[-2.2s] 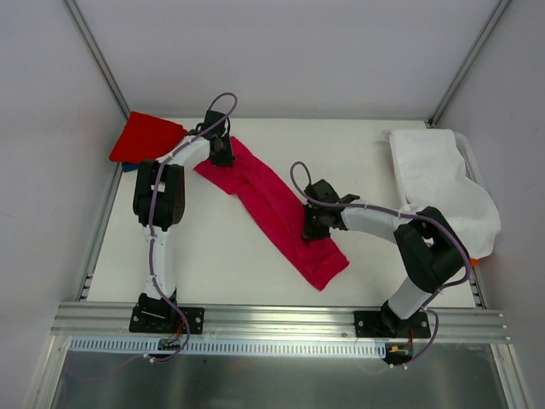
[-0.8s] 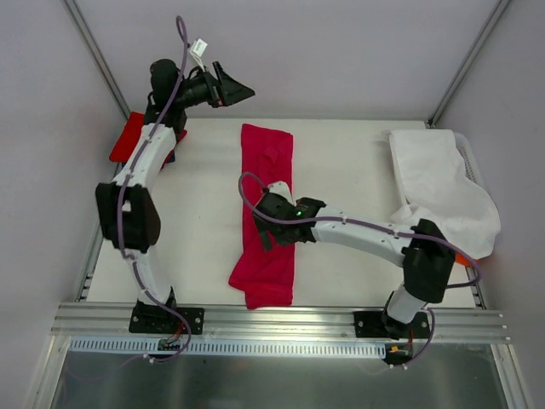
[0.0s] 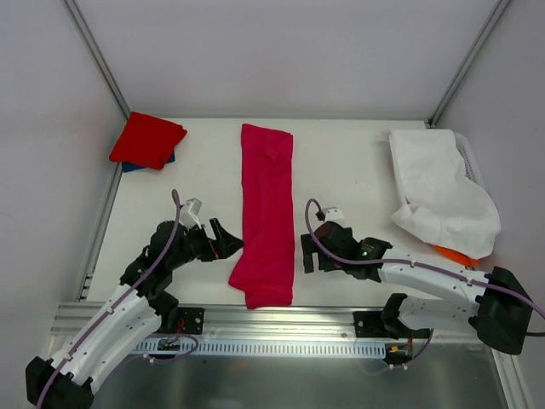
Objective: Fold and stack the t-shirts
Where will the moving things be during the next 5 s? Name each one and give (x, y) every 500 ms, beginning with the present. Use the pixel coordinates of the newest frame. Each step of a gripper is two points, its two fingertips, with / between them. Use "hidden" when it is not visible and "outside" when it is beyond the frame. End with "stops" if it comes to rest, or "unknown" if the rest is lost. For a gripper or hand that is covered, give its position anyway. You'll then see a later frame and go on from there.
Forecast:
crimson t-shirt: (267, 218) (267, 218) (267, 217) (267, 217) (267, 217) (267, 217) (267, 216) (267, 216) (267, 214) (267, 209) (267, 199)
robot's left gripper: (224, 244)/(243, 242) (235, 284)/(254, 280) (244, 293)/(266, 287) (243, 291)/(262, 282) (247, 288)/(254, 286) (249, 287)/(249, 287) (248, 283)/(248, 283) (247, 283)/(247, 283) (251, 279)/(252, 279) (256, 268)/(257, 268) (250, 247)/(250, 247)
robot's right gripper: (305, 262)/(333, 256) (310, 252)/(337, 251) (318, 245)/(343, 249) (311, 263)/(320, 264) (309, 261)/(322, 263) (302, 264)/(316, 266) (282, 278)/(297, 278) (284, 291)/(290, 291) (284, 290)/(284, 290) (293, 275)/(293, 275) (291, 259)/(291, 259)

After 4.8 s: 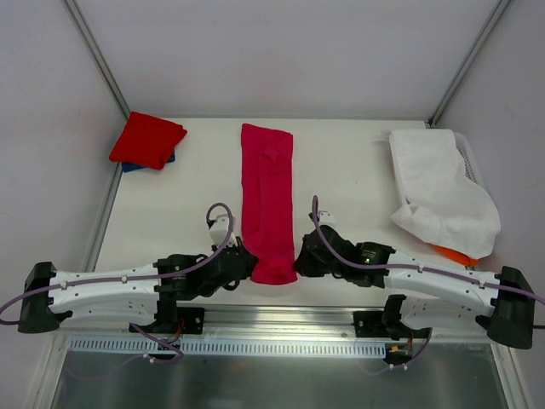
crimson t-shirt: (267, 204) (266, 192) (265, 183) (264, 178) stops
robot's left gripper: (255, 258)/(256, 258) (240, 227)/(240, 227) (242, 207)/(242, 207) (250, 170)/(250, 170) (254, 170)/(255, 170) (254, 170)/(254, 170) (235, 178)/(258, 168) (219, 167)/(244, 155) (217, 225)/(240, 212) (222, 222)/(243, 208) (227, 219)/(248, 204)
robot's right gripper: (294, 266)/(294, 266) (289, 236)/(289, 236) (287, 213)/(287, 213) (289, 187)/(289, 187) (290, 187)/(290, 187) (290, 184)/(291, 184) (286, 187)/(311, 190) (308, 177)/(337, 182) (280, 215)/(304, 220) (270, 218)/(290, 224) (266, 207)/(284, 212)

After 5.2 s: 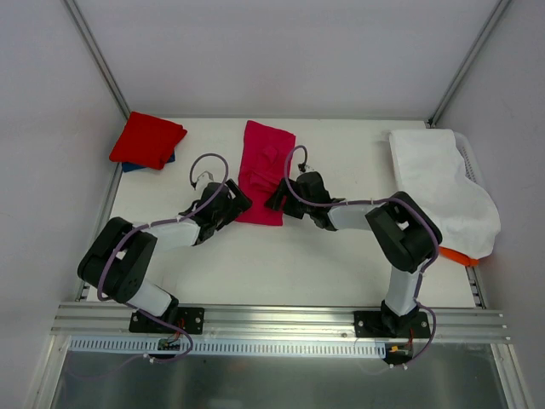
crimson t-shirt: (264, 175) (264, 175) (265, 175) (270, 189) (269, 206) (264, 215) (258, 216) (253, 218) (254, 210) (258, 205) (262, 198)
robot's left gripper: (230, 215)/(250, 201) (233, 211)/(253, 196) (246, 205)/(246, 205) (248, 211)/(249, 211) (243, 204)/(243, 204) (244, 203)/(244, 203) (242, 195)/(244, 193) (239, 188)/(239, 188) (239, 184)/(240, 184) (230, 190)/(230, 190) (229, 193)/(229, 193)
robot's right gripper: (266, 204)/(281, 209) (276, 210)/(276, 210) (275, 211)/(275, 211) (280, 227)/(280, 227) (281, 228)/(281, 228) (268, 241)/(268, 241) (259, 245)/(259, 245) (268, 235)/(268, 235) (263, 199)/(263, 199) (269, 197)/(269, 197) (277, 170)/(281, 180)

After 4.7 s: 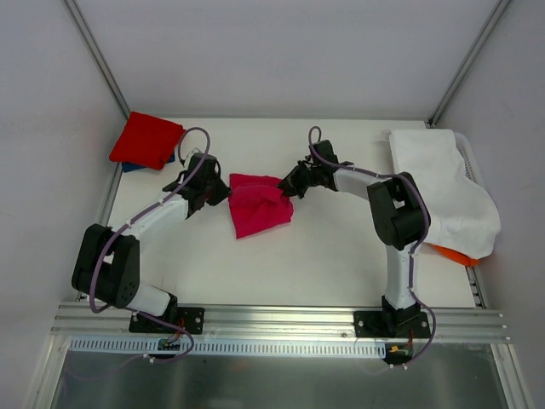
crimson t-shirt: (260, 204) (263, 196) (265, 193) (265, 193) (265, 193) (262, 188) (258, 179) (256, 174) stops
robot's left gripper: (230, 192)/(230, 192) (229, 193)/(229, 192) (227, 195)/(227, 195) (233, 177)/(234, 177) (295, 198)/(295, 198) (289, 182)/(289, 182) (256, 164)/(256, 164) (252, 137)/(254, 136) (220, 118)/(231, 111) (231, 199)/(237, 191) (230, 207)/(244, 189)
robot's right gripper: (271, 192)/(271, 192) (277, 157)/(286, 181) (289, 148)/(298, 170) (325, 135)/(338, 149) (331, 169)/(347, 184) (341, 173)/(356, 190) (347, 176)/(361, 194) (345, 179)/(358, 196) (347, 180)/(360, 196) (346, 186)/(360, 202) (346, 190)/(360, 206)

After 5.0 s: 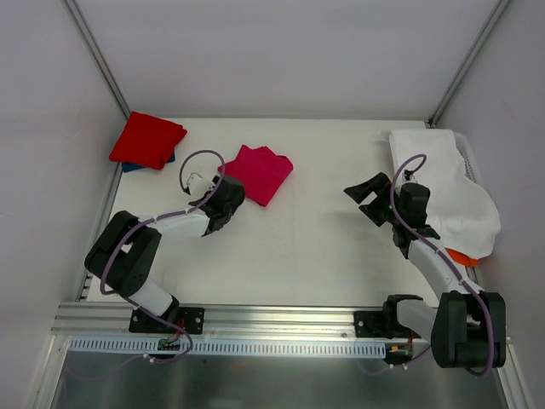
crimson t-shirt: (256, 174) (256, 174) (259, 173) (265, 165) (256, 153) (228, 150) (216, 145) (204, 139) (182, 135) (169, 129) (158, 128)
robot's left gripper: (230, 204)/(239, 190) (238, 201)/(253, 181) (247, 195)/(258, 179) (263, 175)/(264, 174) (253, 161)/(254, 160) (216, 157)/(217, 156) (202, 147)/(202, 147) (192, 133)/(192, 134) (167, 128)/(168, 129) (152, 121)/(153, 121) (136, 127)/(137, 127)
robot's right gripper: (346, 190)/(360, 205) (345, 193)/(360, 209) (345, 196)/(360, 213) (348, 195)/(362, 212) (346, 194)/(359, 211) (343, 188)/(352, 206) (339, 191)/(346, 209) (335, 193)/(341, 212) (333, 193)/(339, 212) stops

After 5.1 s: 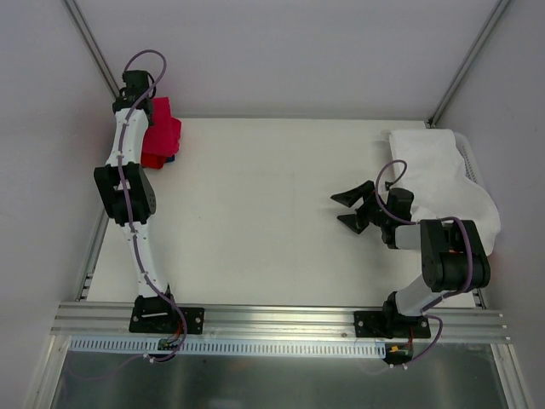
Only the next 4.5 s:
crimson t-shirt: (157, 128) (152, 134) stops
robot's left gripper: (135, 129)/(136, 129) (131, 146)/(132, 146) (112, 153)/(137, 141) (135, 119)/(162, 110) (156, 133)/(182, 127) (163, 139)/(188, 131) (171, 141)/(195, 133) (147, 82)/(176, 70) (159, 143)/(192, 134) (170, 196)/(202, 194)
robot's right gripper: (332, 196)/(338, 215) (332, 196)/(338, 215) (331, 197)/(338, 216) (330, 198)/(337, 217) (330, 198)/(336, 217) (330, 198)/(336, 217) (330, 198)/(336, 217) (326, 200)/(333, 218) (305, 203)/(321, 212) (309, 201)/(338, 199)

